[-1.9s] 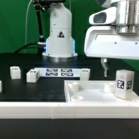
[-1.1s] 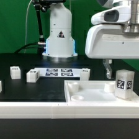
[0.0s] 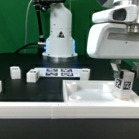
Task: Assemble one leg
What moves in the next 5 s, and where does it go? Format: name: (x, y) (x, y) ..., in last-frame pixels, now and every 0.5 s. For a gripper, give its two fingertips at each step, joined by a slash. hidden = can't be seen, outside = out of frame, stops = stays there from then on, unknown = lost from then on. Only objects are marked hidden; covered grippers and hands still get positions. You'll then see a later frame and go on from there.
gripper: (122, 78)/(131, 77) (118, 78)/(130, 78) (117, 78)/(130, 79) (119, 78)/(129, 80) (119, 78)/(127, 80) (115, 77)/(133, 82) (114, 78)/outside (117, 78)/outside (115, 80)/outside (120, 80)/(131, 80) (120, 80)/(132, 80)

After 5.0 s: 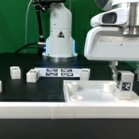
gripper: (120, 80)/(132, 80) (118, 80)/(130, 81) (118, 79)/(127, 81) (116, 79)/(129, 82) (109, 78)/(136, 82) (110, 79)/(138, 81) (114, 79)/(138, 80) (119, 80)/(132, 80) (120, 79)/(133, 81) (120, 79)/(132, 81) (121, 79)/(129, 81)

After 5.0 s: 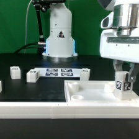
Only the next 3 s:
gripper: (121, 79)/(129, 81) (119, 78)/(133, 82) (114, 78)/outside (113, 78)/outside (113, 79)/(138, 81) (117, 79)/(133, 80) (119, 79)/(132, 80)

